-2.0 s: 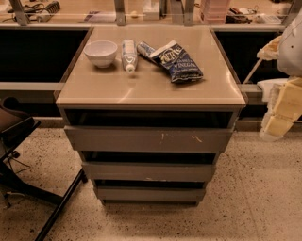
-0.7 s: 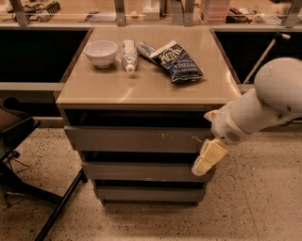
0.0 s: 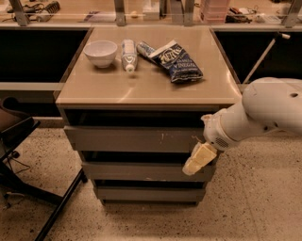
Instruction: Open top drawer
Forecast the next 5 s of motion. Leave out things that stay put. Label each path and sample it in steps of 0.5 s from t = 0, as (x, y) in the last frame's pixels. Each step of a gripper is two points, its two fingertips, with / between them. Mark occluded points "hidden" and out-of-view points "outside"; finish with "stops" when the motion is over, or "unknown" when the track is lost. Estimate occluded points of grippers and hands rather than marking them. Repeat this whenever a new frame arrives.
grey drawer: (149, 132) (149, 132) (149, 132) (149, 132) (149, 132) (149, 132) (149, 132) (148, 133) (148, 135) (148, 136) (148, 138)
robot gripper: (186, 172)/(202, 118) (180, 169)/(196, 116) (171, 164)/(186, 114) (171, 164)/(186, 114) (167, 165)/(183, 121) (164, 163)/(180, 127) (165, 161)/(179, 129) (168, 155)/(179, 132) (171, 149)/(179, 136) (173, 147)/(179, 138) (174, 150)/(179, 139)

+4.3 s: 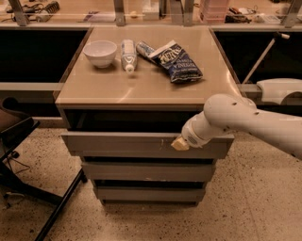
grey drawer: (148, 136) (148, 138) (148, 140) (148, 142) (147, 146) (147, 148) (147, 150) (147, 152) (147, 153) (147, 154) (147, 155)
robot gripper: (173, 145)/(178, 138) (174, 149)/(179, 139) (174, 153)/(180, 140) (176, 157)/(181, 143) (177, 164)/(182, 149) (179, 169)/(183, 153) (180, 173)/(184, 157) (180, 176)/(186, 159) (181, 178)/(187, 161) (182, 180)/(188, 163) (183, 183)/(189, 165)

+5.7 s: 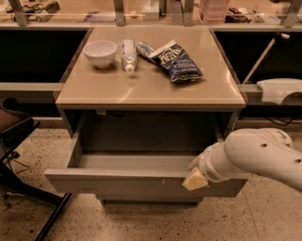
grey drawer: (147, 157) (148, 157) (148, 158) (147, 159) (147, 160) (147, 161) (147, 161) (147, 162) (148, 162) stops
robot gripper: (184, 185)/(189, 168) (184, 185)/(190, 168) (184, 187)/(191, 169) (187, 188)/(192, 173) (188, 188)/(193, 174) (189, 191)/(194, 176) (190, 192)/(195, 177) (197, 192)/(203, 177) (203, 192)/(209, 177) (204, 193)/(210, 179) (205, 195)/(211, 180)

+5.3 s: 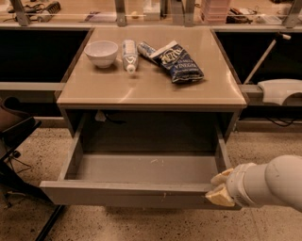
robot gripper: (206, 196)/(211, 181) (207, 197)/(212, 182) (207, 198)/(212, 183) (207, 198)/(213, 184) (209, 200)/(214, 185) (208, 200)/(213, 185) (208, 200)/(213, 185) (209, 201)/(213, 186) (209, 202)/(213, 187) (209, 203)/(214, 188) (209, 205)/(214, 189)

